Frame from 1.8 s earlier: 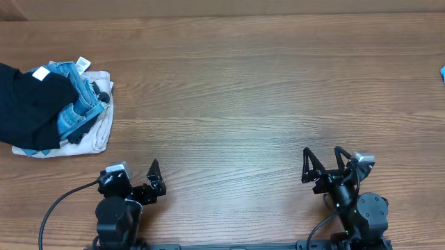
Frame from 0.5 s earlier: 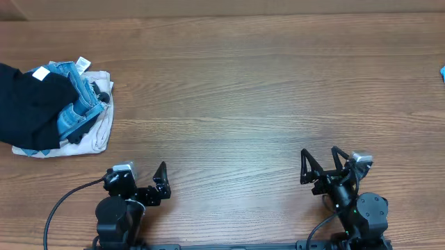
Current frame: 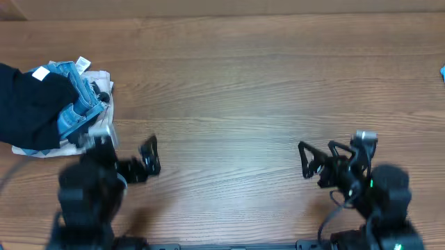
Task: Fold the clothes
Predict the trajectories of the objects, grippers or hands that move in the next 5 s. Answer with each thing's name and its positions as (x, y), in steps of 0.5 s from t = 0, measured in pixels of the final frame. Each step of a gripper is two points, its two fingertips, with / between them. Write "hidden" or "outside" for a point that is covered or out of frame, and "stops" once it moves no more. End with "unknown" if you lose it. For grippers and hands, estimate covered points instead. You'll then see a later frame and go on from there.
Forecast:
light blue printed T-shirt: (444, 74) (444, 74) (444, 74) (444, 74) (444, 74) (436, 84) (389, 109) (299, 108) (293, 108) stops
robot's left gripper: (115, 141)/(153, 136) (126, 115)/(164, 104) (140, 119)/(175, 108) (140, 126)/(175, 115) (140, 126)/(175, 115) (140, 123)/(175, 112) (140, 119)/(175, 108) (128, 115)/(165, 105) (157, 101)/(188, 97) (182, 90)/(208, 91) (186, 111)/(209, 109)
robot's right gripper: (298, 144)/(327, 143) (308, 94)/(341, 104) outside outside outside outside (316, 87)/(316, 87) (240, 128)/(248, 127) (250, 91)/(274, 89) (273, 85)/(299, 90) (374, 86)/(393, 105)

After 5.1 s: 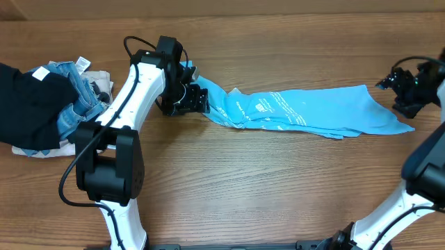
light blue printed T-shirt: (293, 108) (293, 108) (293, 108) (295, 105) (299, 90) (318, 74) (307, 93) (301, 107) (297, 121) (296, 128) (298, 128)
robot's left gripper: (185, 113)/(209, 110) (181, 102)/(207, 100) (159, 90)/(194, 93) (152, 94)/(189, 98) (151, 95)/(188, 99) (153, 98)/(190, 103) (143, 76)/(186, 81) (129, 62)/(176, 69) (128, 59)/(175, 66) (138, 70)/(180, 76) (136, 71)/(179, 79)
robot's right gripper: (376, 85)/(392, 104) (352, 80)/(368, 90) (359, 93)/(372, 104) (359, 85)/(359, 85) (380, 24)/(380, 24) outside outside (282, 26)/(282, 26) (395, 12)/(395, 13) (371, 51)/(382, 69) (279, 121)/(303, 127)

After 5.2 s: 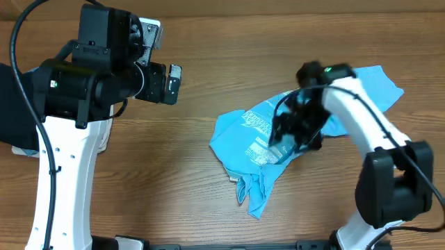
light blue printed T-shirt: (298, 128) (298, 128) (300, 119) (296, 116) (292, 115) (291, 110) (293, 105) (292, 101) (287, 102) (282, 104) (265, 106)
robot's left gripper: (136, 72)/(179, 80) (136, 69)/(179, 77) (136, 68)/(179, 77) (159, 78)/(195, 90) (223, 86)/(251, 115) (250, 80)/(273, 109) (259, 78)/(284, 105) (268, 73)/(287, 91) (272, 65)/(292, 78) (260, 63)/(261, 63) (208, 44)/(208, 44)
robot's right gripper: (270, 146)/(294, 152) (268, 179)/(270, 179) (299, 123)/(299, 123) (327, 99)/(328, 99) (309, 75)/(309, 75) (300, 57)/(300, 57) (299, 39)/(299, 39) (301, 30)/(301, 30) (302, 25)/(303, 25) (306, 52)/(307, 52) (303, 89)/(308, 90)

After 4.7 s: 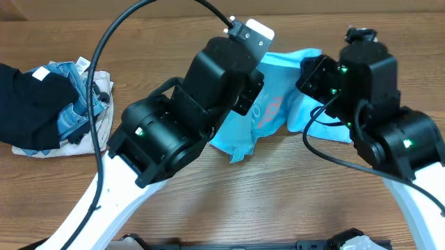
light blue printed T-shirt: (280, 104) (256, 107) (232, 115) (217, 123) (215, 121) (210, 114) (207, 110) (208, 116) (208, 122) stops
robot's left gripper: (241, 56)/(241, 56) (191, 37)/(191, 37) (152, 6)/(152, 6) (151, 7)/(151, 7) (151, 7)/(151, 7) (129, 7)/(130, 7) (34, 40)/(35, 40) outside outside/(133, 1) (111, 23)/(146, 31) (110, 35)/(147, 42)
robot's right gripper: (304, 67)/(305, 69) (306, 96)/(316, 99) (290, 128)/(310, 133) (256, 165)/(277, 161) (253, 165)/(258, 162) (310, 96)/(310, 96) (332, 103)/(332, 103) (339, 124)/(339, 124) (299, 67)/(319, 74) (286, 94)/(305, 100) (249, 111)/(261, 114)

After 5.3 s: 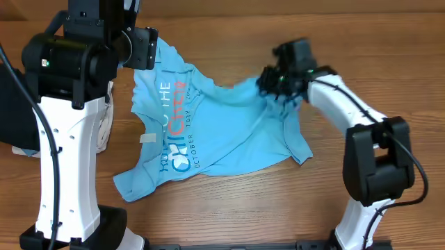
light blue printed T-shirt: (208, 123) (210, 118) (210, 118) (211, 118) (213, 118) (215, 118) (221, 118) stops
robot's left gripper: (110, 35)/(148, 42) (113, 39)/(151, 45) (113, 38)/(151, 44) (113, 38)/(151, 44) (112, 35)/(152, 42) (113, 35)/(153, 42) (114, 35)/(153, 42) (111, 38)/(153, 46) (96, 79)/(140, 83) (143, 115)/(170, 115) (178, 141)/(201, 143)
robot's right gripper: (262, 78)/(263, 78) (310, 83)/(328, 100) (282, 121)/(301, 127) (302, 126)/(302, 126) (317, 110)/(336, 121) (291, 107)/(305, 112) (336, 107)/(352, 116) (323, 123)/(343, 138) (308, 149)/(328, 162) (336, 140)/(342, 146) (327, 147)/(335, 154)

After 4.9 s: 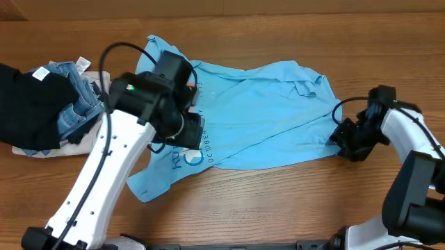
light blue printed T-shirt: (223, 118) (223, 118) (220, 115) (220, 115) (220, 115) (220, 115) (220, 115) (220, 115) (217, 117) (213, 120) (211, 122)
robot's left gripper: (176, 138)/(199, 140) (178, 154)/(201, 153) (190, 179)/(217, 181) (175, 180)/(185, 177) (163, 166)/(167, 165) (121, 139)/(128, 136) (159, 164)/(175, 160) (169, 158)/(169, 158) (107, 150)/(107, 150) (79, 156)/(93, 146) (176, 151)/(184, 152)
robot's right gripper: (327, 144)/(338, 154) (333, 144)/(333, 144) (340, 129)/(340, 129) stops

